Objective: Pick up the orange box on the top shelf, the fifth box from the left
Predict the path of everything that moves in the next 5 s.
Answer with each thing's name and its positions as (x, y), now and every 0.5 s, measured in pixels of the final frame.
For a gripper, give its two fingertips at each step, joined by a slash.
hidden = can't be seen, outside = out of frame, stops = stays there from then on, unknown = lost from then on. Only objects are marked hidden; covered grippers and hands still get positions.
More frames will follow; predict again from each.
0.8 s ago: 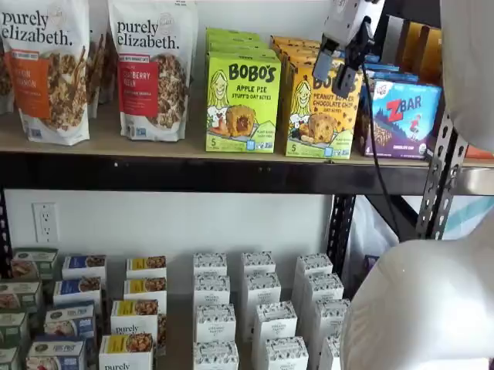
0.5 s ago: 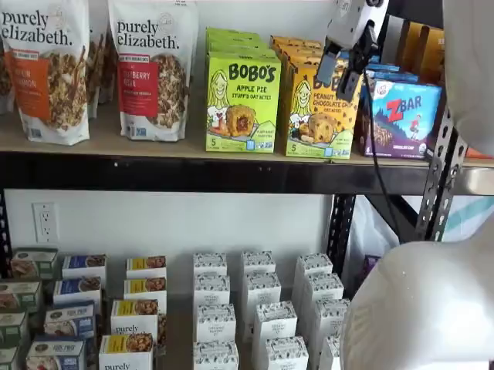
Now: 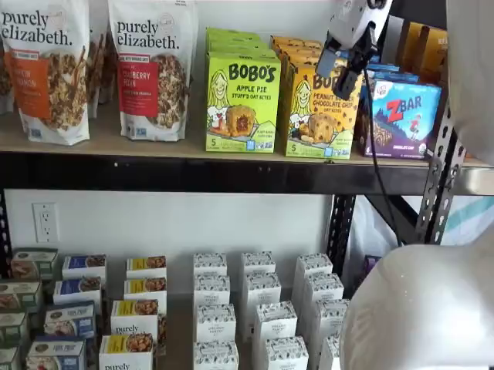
robot gripper: (322, 75)/(341, 97) (323, 56)/(339, 82) (325, 52)/(338, 79) (324, 58)/(337, 84) (323, 65)/(337, 92) (324, 71)/(337, 99) (324, 76)/(336, 104) (325, 79)/(335, 105) (325, 81)/(334, 104) (326, 84)/(333, 104) (327, 86)/(333, 103)

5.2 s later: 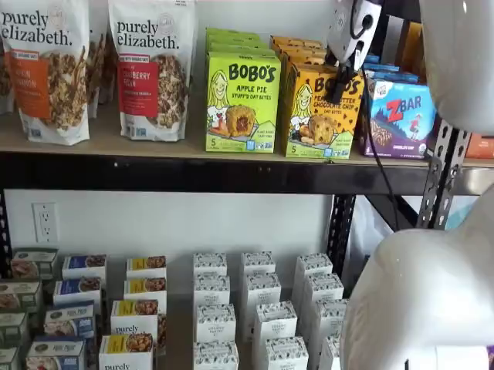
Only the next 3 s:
orange Bobo's peanut butter chocolate chip box: (323, 111) (322, 110) (323, 109) (327, 104) (333, 103) (337, 110) (339, 120)
robot gripper: (327, 86)/(333, 103) (327, 86)/(333, 103) (328, 83)/(333, 100) (333, 75)/(339, 92) (338, 73)/(345, 91) (343, 79)/(350, 98) (346, 89)/(353, 109)

